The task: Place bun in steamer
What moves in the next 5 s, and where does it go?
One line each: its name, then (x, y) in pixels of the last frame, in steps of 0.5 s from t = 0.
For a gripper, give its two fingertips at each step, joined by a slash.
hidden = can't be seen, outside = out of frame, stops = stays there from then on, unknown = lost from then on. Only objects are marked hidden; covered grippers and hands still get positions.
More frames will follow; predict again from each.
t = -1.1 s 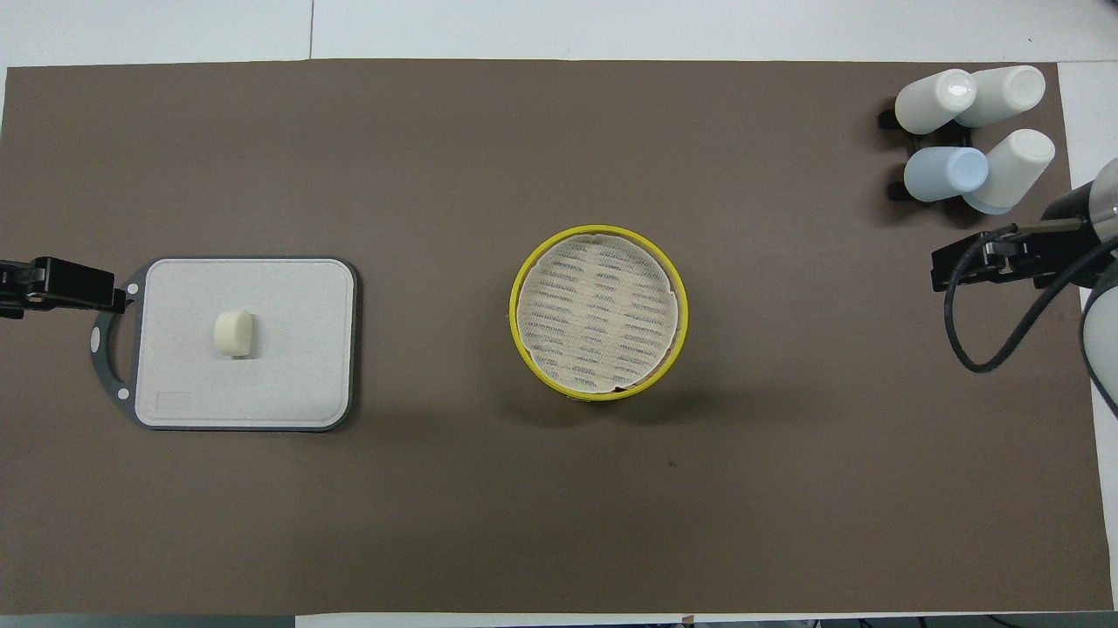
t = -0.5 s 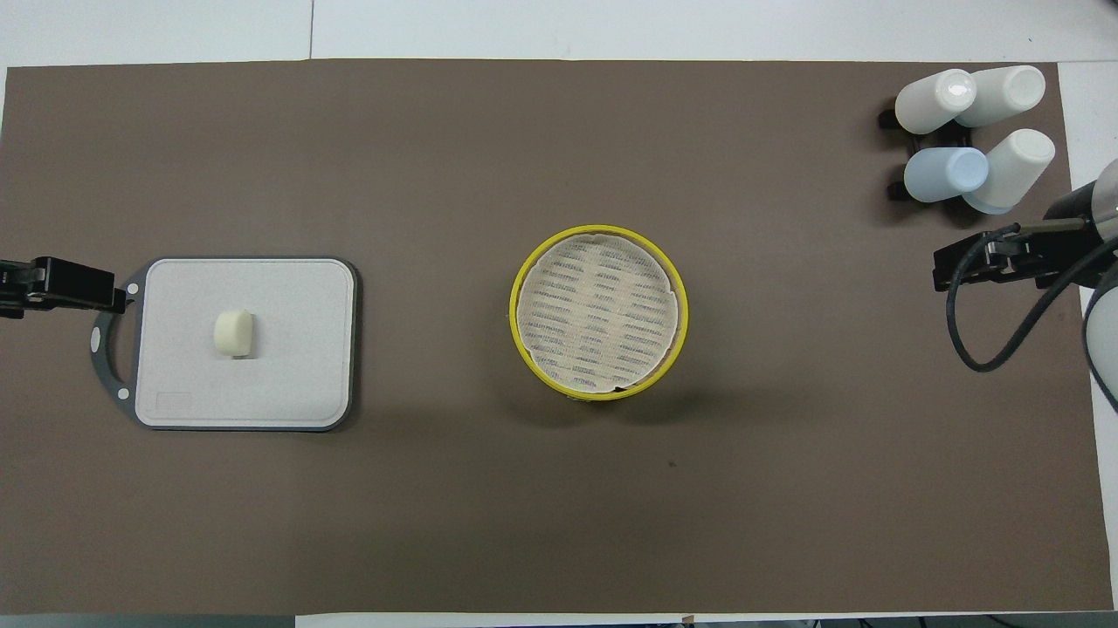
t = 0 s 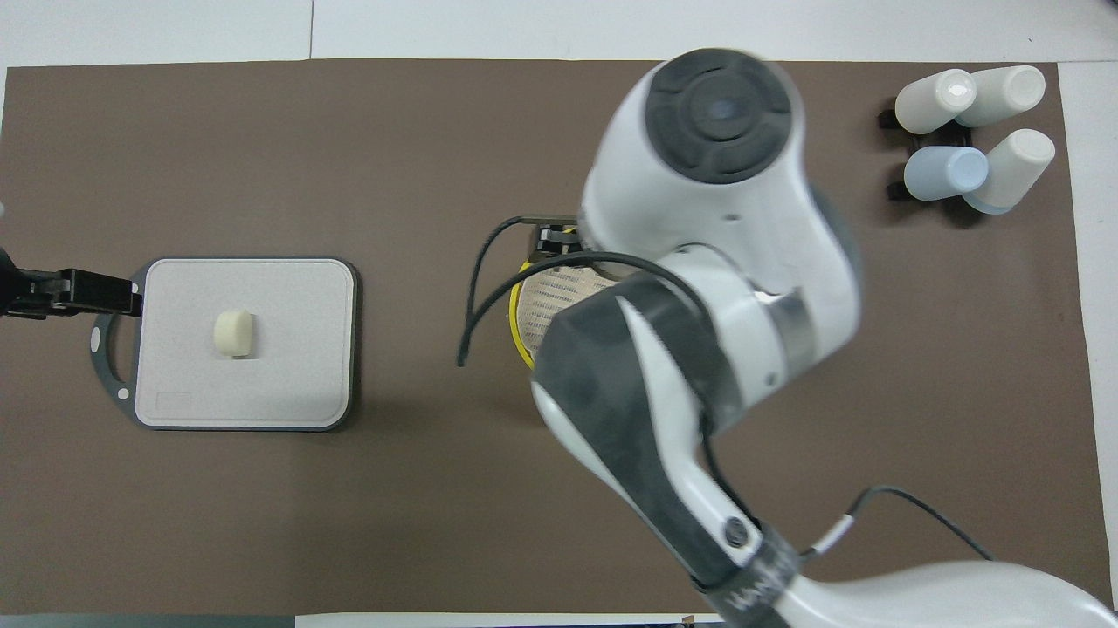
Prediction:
white bun: (234, 333) (234, 333) (234, 333) (234, 330) (246, 289) (299, 234) hidden hidden hidden (573, 305) hidden
yellow-rimmed woven steamer lid: (599, 312) (599, 312) (599, 312) (604, 312) (701, 289) (844, 248) (885, 243) (906, 246) (898, 246) hidden (616, 290)
robot's left gripper: (133, 304)/(45, 308) (246, 348)/(181, 349) (267, 340)/(207, 341) (252, 337)/(232, 337) (228, 303)/(206, 304) (390, 228)/(365, 235) (580, 286)/(558, 292) (595, 304)/(561, 313) (587, 289)/(523, 310) (310, 248)/(228, 272) (113, 271)/(26, 284)
robot's right gripper: (638, 269)/(556, 262) (536, 299)/(465, 293) (526, 312)/(479, 310) (515, 319)/(508, 319) (573, 302)/(566, 303) (762, 255)/(755, 257) (764, 267)/(756, 269) (782, 270)/(774, 272) (774, 271)/(766, 272) (589, 286)/(582, 287) (527, 296)/(520, 297)

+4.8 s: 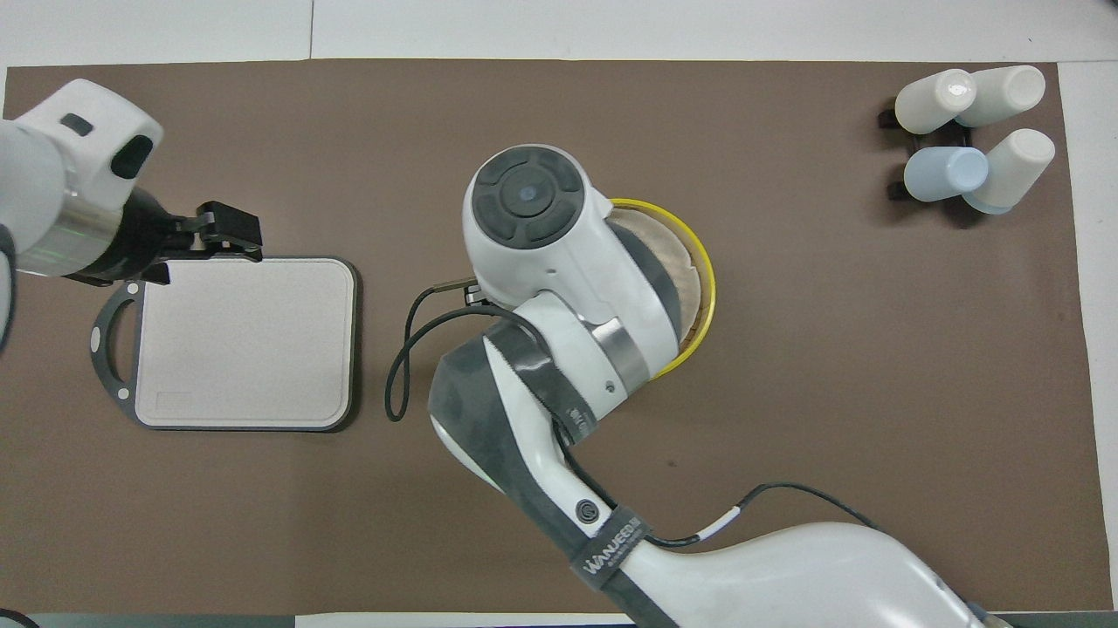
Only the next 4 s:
yellow-rimmed woven steamer lid: (622, 291) (610, 288) (602, 301) (597, 312) stops
robot's left gripper: (179, 256)/(93, 274) (107, 279)/(18, 291) (101, 294)/(6, 302) stops
robot's right gripper: (516, 303)/(509, 304) (519, 306)/(512, 307) (516, 323)/(509, 324) (529, 327)/(498, 331) (662, 250)/(582, 254) (949, 259)/(855, 261) (999, 284)/(908, 291) (1017, 271)/(927, 274) (1039, 272)/(948, 272)

